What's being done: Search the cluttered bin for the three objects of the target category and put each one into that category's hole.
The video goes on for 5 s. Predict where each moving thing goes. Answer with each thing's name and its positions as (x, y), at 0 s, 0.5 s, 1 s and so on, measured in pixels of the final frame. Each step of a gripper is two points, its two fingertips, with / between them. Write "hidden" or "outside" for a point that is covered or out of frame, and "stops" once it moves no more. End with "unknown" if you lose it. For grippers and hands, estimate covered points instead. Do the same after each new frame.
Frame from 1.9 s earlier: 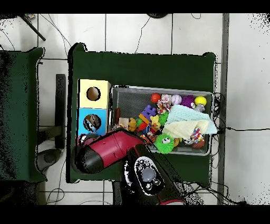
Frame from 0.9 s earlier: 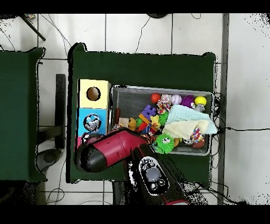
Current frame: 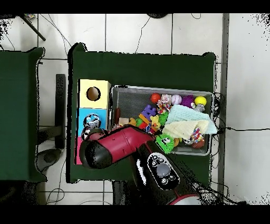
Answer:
blue and silver crumpled wrapper: (92, 121) (92, 121) (92, 121) (92, 121) (92, 121) (92, 121) (90, 121) (86, 121) (84, 121) (87, 121) (89, 121)
gripper: (91, 127)/(100, 128) (90, 127)/(99, 128) (89, 128)/(98, 129) (89, 128)/(98, 129) (90, 127)/(99, 128) (90, 127)/(99, 128) (90, 127)/(99, 128) (85, 127)/(94, 128) (83, 127)/(92, 128) (82, 129)/(91, 130) (85, 131)/(94, 131)

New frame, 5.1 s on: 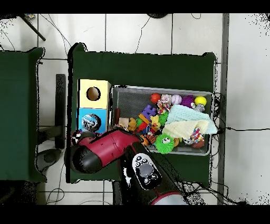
gripper: (85, 131)/(94, 131) (87, 130)/(96, 131) (89, 128)/(98, 129) (90, 127)/(99, 128) (87, 126)/(96, 127) (86, 127)/(94, 127) (84, 127)/(93, 128) (86, 128)/(95, 129) (89, 127)/(98, 128) (91, 125)/(100, 126) (93, 123)/(102, 124)

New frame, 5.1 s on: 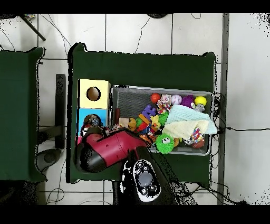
gripper: (93, 122)/(102, 123) (97, 118)/(106, 119) (99, 129)/(109, 131) (99, 134)/(108, 138) (108, 130)/(114, 136) (111, 129)/(118, 135) (117, 124)/(123, 130) (124, 114)/(131, 120) (140, 113)/(146, 119) (140, 113)/(148, 117) (126, 113)/(134, 115)

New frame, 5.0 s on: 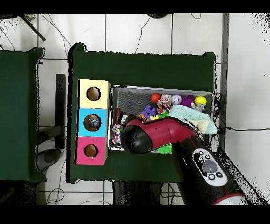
gripper: (126, 113)/(134, 115) (110, 118)/(118, 118) (112, 123)/(120, 122) (112, 124)/(120, 124) (113, 124)/(121, 124) (114, 124)/(122, 124) (122, 119)/(130, 120) (138, 120)/(145, 122) (132, 121)/(140, 122) stops

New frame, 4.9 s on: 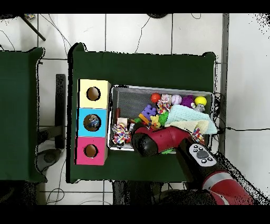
multicolored spotted cloth: (121, 134) (121, 134) (121, 134) (120, 134) (116, 136) (116, 136) (114, 134) (112, 129) (112, 127) (113, 127) (116, 126)
wooden cube: (122, 123) (122, 123) (122, 123) (122, 123) (125, 123) (125, 123) (125, 123) (124, 115) stops
orange-brown plush toy: hidden hidden hidden hidden (135, 128) (135, 128) (134, 127) (132, 121) (133, 121) (134, 120) (135, 120)
gripper: (133, 121)/(140, 122) (132, 123)/(140, 124) (132, 124)/(140, 126) (131, 128)/(138, 130) (126, 136)/(134, 137) (124, 136)/(131, 137) (121, 131)/(128, 132) (116, 126)/(124, 125) (119, 124)/(127, 123) (124, 123)/(132, 122) (127, 122)/(135, 122)

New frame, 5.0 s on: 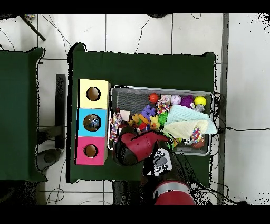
gripper: (127, 122)/(135, 122) (133, 119)/(141, 120) (139, 113)/(147, 114) (156, 103)/(164, 105) (160, 103)/(168, 107) (154, 116)/(162, 119) (169, 128)/(177, 133) (181, 135)/(188, 141) (193, 140)/(199, 145) (190, 136)/(196, 141) (190, 134)/(196, 138)

